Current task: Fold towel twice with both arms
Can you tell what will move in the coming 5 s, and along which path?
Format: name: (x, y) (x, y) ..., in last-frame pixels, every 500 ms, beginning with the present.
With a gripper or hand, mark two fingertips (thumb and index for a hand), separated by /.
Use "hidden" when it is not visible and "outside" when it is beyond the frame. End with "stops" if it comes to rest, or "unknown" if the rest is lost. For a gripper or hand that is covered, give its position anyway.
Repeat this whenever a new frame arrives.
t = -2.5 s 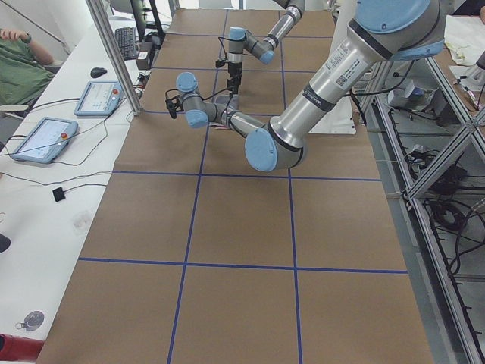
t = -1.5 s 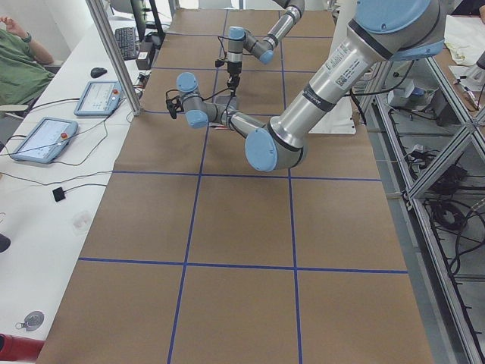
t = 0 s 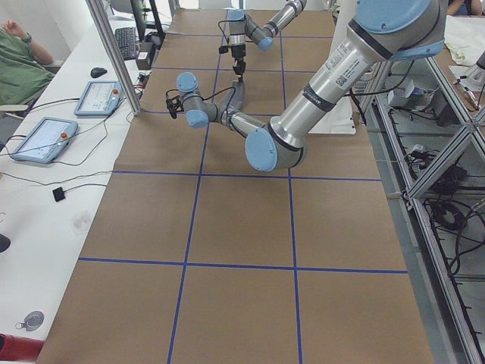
grey and pink towel: (231, 102) (244, 105) (249, 107) (254, 110) stops
robot's left gripper: (197, 125)/(191, 110) (196, 126)/(190, 110) (196, 126)/(190, 111) (196, 127)/(190, 111) (196, 126)/(190, 111) (198, 120)/(192, 104) (225, 112)/(217, 97) (257, 115)/(250, 100) (276, 118)/(270, 104) (280, 122)/(275, 109) (279, 119)/(276, 112)
robot's right gripper: (241, 82)/(241, 82) (260, 94)/(260, 93) (271, 103)/(271, 103) (269, 107)/(270, 106) (255, 101)/(261, 98) (237, 83)/(245, 81) (227, 69)/(233, 67) (226, 63)/(230, 61) stops

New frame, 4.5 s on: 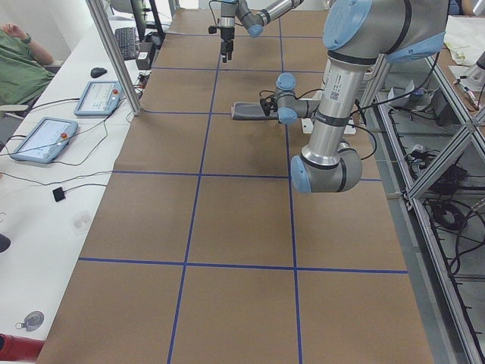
grey and pink towel: (256, 111) (256, 111) (256, 111) (253, 111) (247, 110) (241, 110) (238, 110) (235, 110) (233, 110) (231, 110) (229, 109)
robot's left gripper: (280, 122)/(275, 109) (279, 119)/(276, 113) (278, 115)/(277, 114) (275, 110)/(275, 109) (257, 105)/(257, 105) (243, 101)/(243, 100) (237, 98)/(237, 98) (232, 100)/(232, 100) (229, 99)/(229, 99) (225, 102)/(225, 102) (222, 102)/(221, 102)

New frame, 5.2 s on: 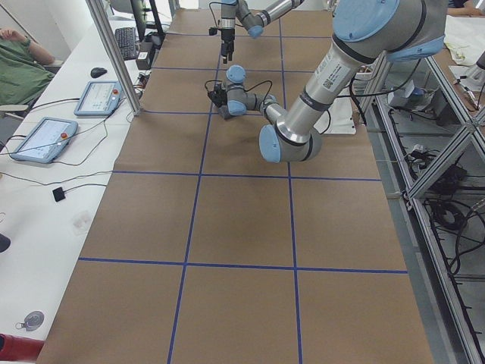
robot's left gripper: (221, 101)/(220, 101) (216, 99)/(216, 99) (212, 98)/(212, 98) (211, 99)/(208, 96) (213, 99)/(201, 88) (205, 97)/(193, 85) (198, 110)/(186, 97) (192, 124)/(181, 110) stops
robot's right gripper: (226, 64)/(230, 61) (225, 65)/(230, 62) (226, 65)/(230, 62) (226, 65)/(230, 62) (226, 65)/(230, 62) (225, 65)/(230, 62) (226, 71)/(231, 69) (226, 85)/(230, 82) (224, 94)/(227, 91) (225, 98)/(228, 95) (227, 102)/(230, 98)

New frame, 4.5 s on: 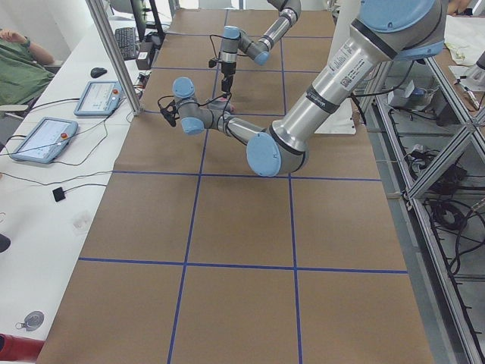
hand on the right: (3, 36)/(0, 34) (3, 36)/(0, 34) (3, 36)/(0, 34) (3, 36)/(0, 34) (3, 36)/(0, 34) (3, 36)/(0, 35) (3, 37)/(0, 36) (4, 37)/(1, 36) (9, 29)/(8, 25) (15, 20)/(16, 14) (20, 12)/(23, 4)
robot's left gripper: (192, 126)/(181, 112) (192, 126)/(181, 112) (192, 126)/(181, 112) (192, 127)/(181, 113) (193, 127)/(181, 113) (193, 126)/(182, 112) (193, 126)/(182, 112) (193, 126)/(182, 112) (184, 124)/(174, 108) (159, 160)/(158, 140) (137, 210)/(145, 187)
robot's right gripper: (225, 98)/(228, 95) (227, 102)/(230, 98) (227, 103)/(229, 100) (227, 103)/(228, 102) (226, 100)/(226, 100) (224, 95)/(224, 95) (225, 93)/(225, 93) (221, 87)/(222, 86) (209, 65)/(214, 63) (206, 42)/(209, 39) (209, 23)/(210, 17)

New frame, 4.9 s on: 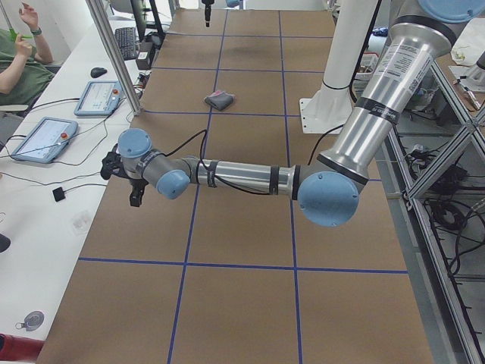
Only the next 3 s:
robot's left gripper: (139, 203)/(146, 180) (154, 228)/(163, 203) (187, 236)/(195, 210) (204, 269)/(214, 243) (201, 263)/(209, 238) (205, 257)/(212, 231) (207, 255)/(214, 229)
robot's right gripper: (209, 27)/(209, 21) (221, 8)/outside (235, 9)/(234, 2) (244, 10)/(244, 3) (245, 6)/outside stops

